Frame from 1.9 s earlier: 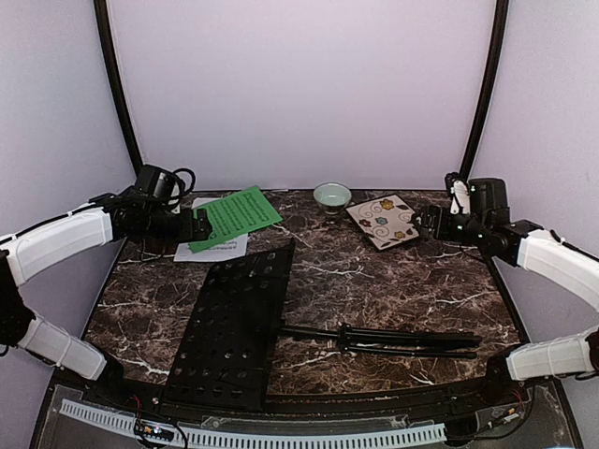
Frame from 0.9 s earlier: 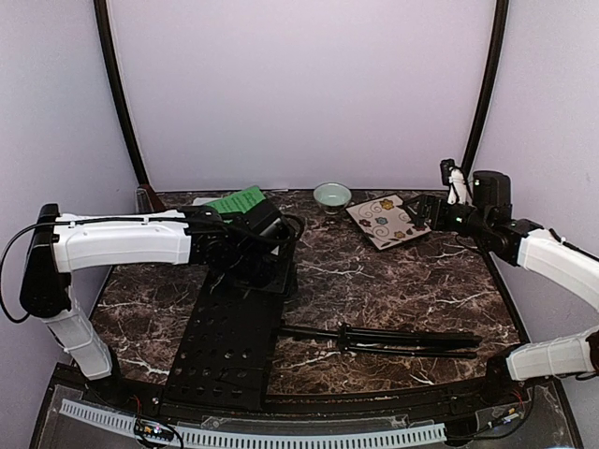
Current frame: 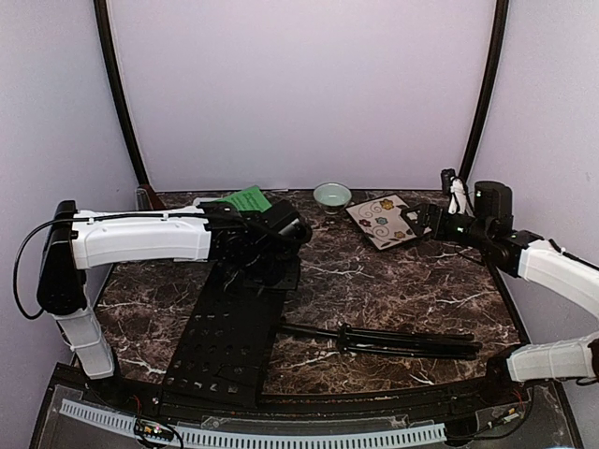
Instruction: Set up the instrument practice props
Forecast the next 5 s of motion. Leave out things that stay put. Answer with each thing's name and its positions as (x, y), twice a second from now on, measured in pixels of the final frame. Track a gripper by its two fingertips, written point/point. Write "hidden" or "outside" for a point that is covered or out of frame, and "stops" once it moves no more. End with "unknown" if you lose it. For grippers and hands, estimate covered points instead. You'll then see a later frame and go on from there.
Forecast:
black music stand: (273, 327) (271, 290) (284, 217) (276, 143) (302, 126) (329, 130) (342, 134) (350, 137) (356, 138) (361, 127) (361, 119)
robot's left gripper: (287, 286)/(288, 286) (290, 246)/(290, 246) (296, 197)/(297, 197) (277, 144)/(277, 145) (299, 140)/(299, 141) (316, 148)/(316, 150) (325, 159)/(325, 160) (327, 161)/(327, 163) (329, 159)/(329, 166) (262, 76)/(286, 144) (254, 139)/(280, 182)
robot's right gripper: (402, 213)/(427, 217) (410, 203)/(436, 207) (434, 184)/(461, 190) (417, 168)/(443, 174) (411, 137)/(426, 145) (386, 172)/(382, 164) (357, 175)/(344, 165) (337, 185)/(326, 175) (334, 182)/(329, 179) (337, 162)/(334, 159) (348, 124)/(347, 121)

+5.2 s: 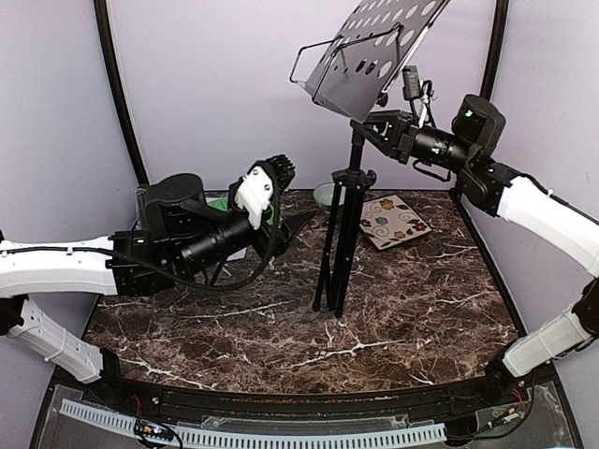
black music stand: (359, 116) (353, 125) (352, 133) (355, 134) (353, 136) (348, 137) (343, 137) (358, 133) (358, 128) stops
robot's left gripper: (289, 181)/(314, 211) (297, 211)/(316, 226) (313, 229)/(329, 241) (319, 236)/(334, 248) (329, 232)/(341, 241) (330, 232)/(335, 236) (328, 228)/(332, 232) (335, 228)/(339, 233) (323, 235)/(328, 239) (309, 227)/(314, 232) (312, 231)/(317, 235)
robot's right gripper: (352, 120)/(354, 117) (351, 134)/(355, 131) (353, 148)/(358, 143) (348, 154)/(353, 148) (351, 152)/(356, 146) (353, 149)/(359, 144) (350, 142)/(357, 137) (369, 131)/(375, 127) (349, 137)/(352, 132) (337, 131)/(339, 125) (336, 137)/(337, 130)

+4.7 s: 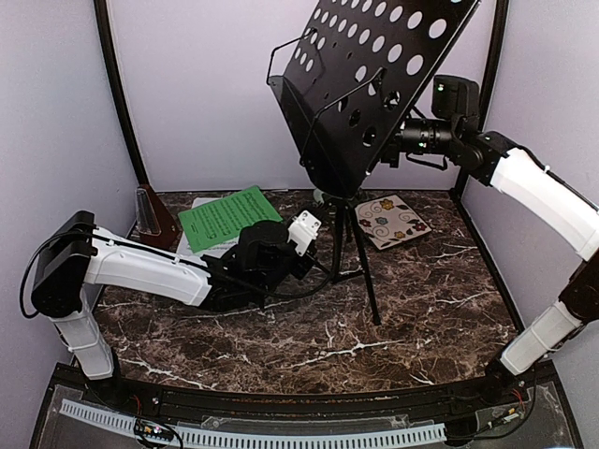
black music stand: (360, 124) (356, 128) (356, 129) (357, 129) (354, 129) (363, 129) (373, 131) (379, 132) stops
robot's left gripper: (309, 230)/(314, 234) (312, 231)/(317, 235) (314, 232)/(319, 237) (313, 232)/(318, 237) (310, 233)/(315, 237) (307, 237)/(313, 241) (297, 244)/(314, 262) (264, 211)/(282, 231) (301, 213)/(306, 235) (293, 236)/(297, 257) (299, 256)/(305, 277)
robot's right gripper: (336, 135)/(338, 129) (335, 134)/(338, 122) (352, 159)/(365, 131) (360, 229)/(375, 216) (358, 239)/(364, 235) (361, 242)/(363, 241) (369, 247)/(371, 245) (369, 252)/(377, 245) (364, 249)/(376, 240) (365, 254)/(369, 251) (364, 254)/(368, 252)

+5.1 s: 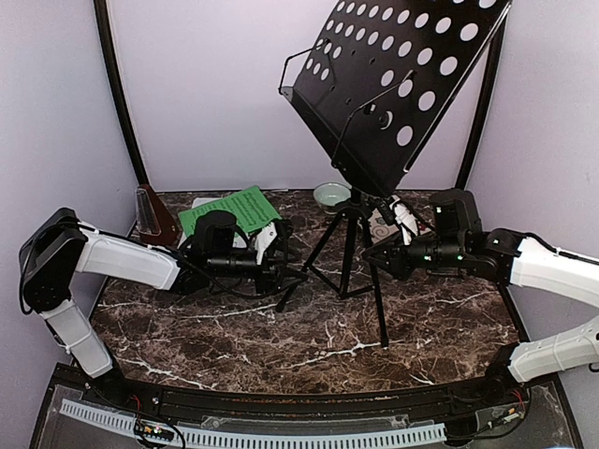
black music stand: (379, 132) (379, 134) (382, 138) (382, 142) (387, 142) (390, 142) (384, 138) (369, 127) (348, 108) (349, 101) (359, 101)
robot's left gripper: (300, 257)/(306, 278) (303, 271)/(307, 281) (293, 284)/(295, 288) (287, 294)/(289, 299) (295, 297)/(297, 301) (296, 296)/(298, 300) (297, 292)/(299, 296) (295, 287)/(298, 291) (300, 268)/(304, 271) (317, 260)/(322, 263) (322, 259)/(327, 261)
robot's right gripper: (365, 255)/(368, 252) (364, 256)/(367, 253) (367, 266)/(370, 263) (368, 280)/(372, 274) (376, 207)/(390, 199) (356, 204)/(370, 198) (355, 205)/(358, 204) (345, 198)/(349, 195) (328, 176)/(332, 172) (336, 169)/(338, 165) (342, 168)/(343, 164)

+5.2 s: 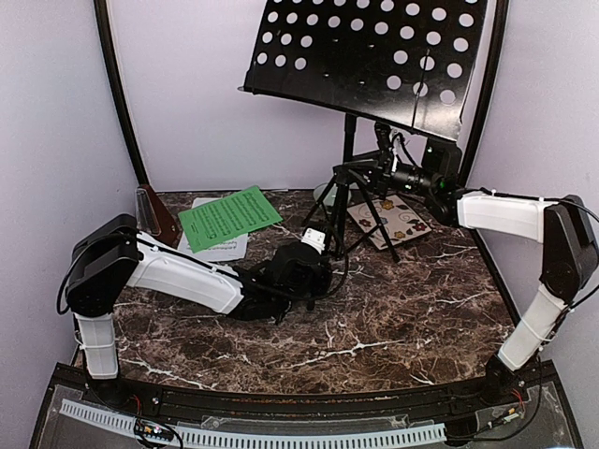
white sheet music: (214, 231) (214, 231) (214, 231) (214, 231) (214, 231) (214, 231) (213, 234) (214, 255) (219, 285) (218, 290) (218, 290)
robot's left gripper: (323, 259)/(328, 261) (329, 262)/(334, 264) (323, 274)/(346, 283) (257, 242)/(279, 243) (215, 223)/(238, 219) (235, 209)/(256, 209) (236, 227)/(251, 228) (241, 257)/(253, 259) (243, 308)/(256, 313) (240, 298)/(257, 309) (230, 322)/(245, 339)
robot's right gripper: (342, 168)/(344, 162) (337, 175)/(342, 158) (343, 182)/(353, 156) (360, 192)/(378, 170) (381, 193)/(404, 181) (383, 204)/(405, 195) (375, 215)/(396, 203) (366, 227)/(383, 208) (352, 246)/(369, 224) (327, 271)/(342, 246) (326, 273)/(341, 248)

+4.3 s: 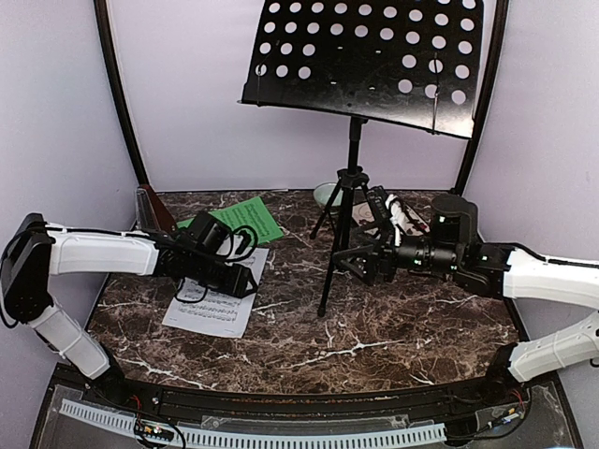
white sheet music: (218, 290) (218, 290) (218, 290) (218, 290) (227, 286) (269, 274) (274, 250) (275, 240) (274, 228) (293, 232) (299, 273)
robot's left gripper: (242, 287)/(257, 290) (227, 311)/(243, 326) (232, 326)/(244, 344) (238, 327)/(242, 333) (246, 325)/(246, 325) (277, 271)/(278, 272) (269, 217)/(269, 216) (267, 194)/(267, 193) (259, 174)/(259, 174) (243, 185)/(275, 186) (250, 248)/(265, 292)
robot's right gripper: (334, 259)/(350, 234) (326, 273)/(341, 248) (326, 273)/(341, 248) (327, 274)/(342, 248) (328, 271)/(344, 245) (338, 258)/(358, 236) (334, 256)/(358, 229) (302, 250)/(327, 225) (319, 233)/(320, 232) (336, 237)/(336, 236) (354, 271)/(355, 271)

